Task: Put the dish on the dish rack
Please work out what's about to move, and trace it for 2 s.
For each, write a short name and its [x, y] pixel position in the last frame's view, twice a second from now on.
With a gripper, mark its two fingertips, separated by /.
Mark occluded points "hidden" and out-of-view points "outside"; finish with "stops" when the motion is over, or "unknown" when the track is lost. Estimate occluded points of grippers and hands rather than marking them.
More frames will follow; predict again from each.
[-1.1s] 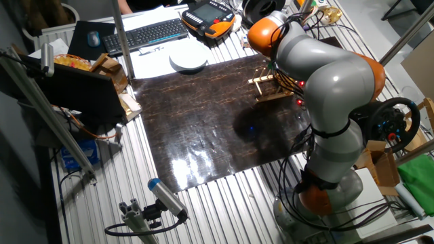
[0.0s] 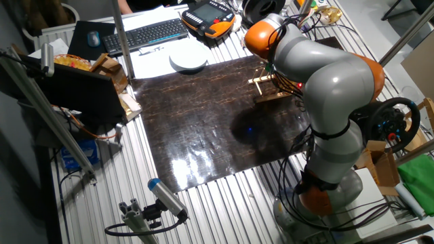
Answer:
robot gripper: [280, 72]/[284, 70] [279, 69]/[287, 67] [278, 67]/[290, 64] [277, 65]/[292, 62] [282, 65]/[298, 61]

